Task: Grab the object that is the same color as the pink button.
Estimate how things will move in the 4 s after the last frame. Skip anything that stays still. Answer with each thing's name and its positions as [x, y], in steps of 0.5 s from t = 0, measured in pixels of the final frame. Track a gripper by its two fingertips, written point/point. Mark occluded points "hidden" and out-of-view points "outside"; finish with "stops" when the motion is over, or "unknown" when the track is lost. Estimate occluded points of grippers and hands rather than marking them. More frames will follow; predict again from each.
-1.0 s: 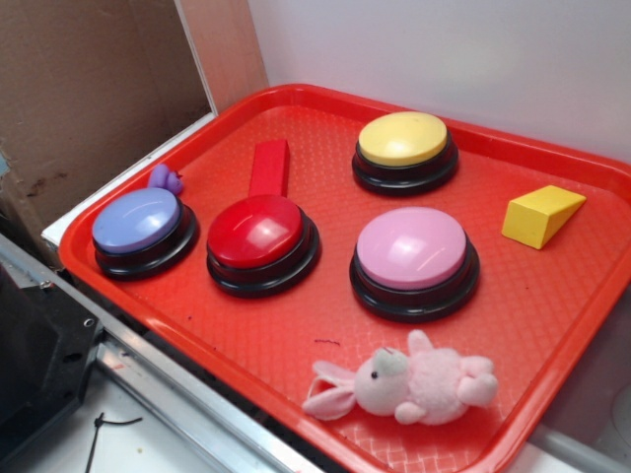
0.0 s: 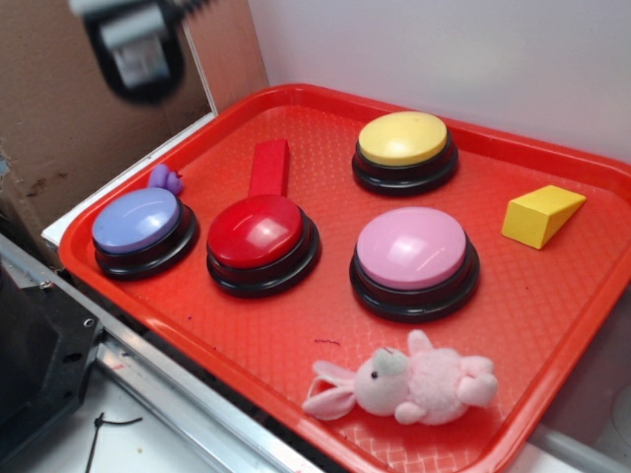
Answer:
pink plush bunny: [408, 384] [408, 384] [408, 384] [408, 384] [408, 384] [408, 384] [409, 384] [402, 372] [373, 343]
pink button with black base: [414, 263] [414, 263] [414, 263] [414, 263] [414, 263] [414, 263] [414, 263] [412, 261] [404, 255]
robot's right gripper: [144, 36]/[152, 88] [185, 118]/[179, 201] [257, 156]/[244, 251] [319, 232]/[309, 314] [391, 297]/[385, 374] [411, 332]/[394, 409] [428, 358]/[404, 431] [430, 369]/[408, 424] [323, 236]/[329, 285]

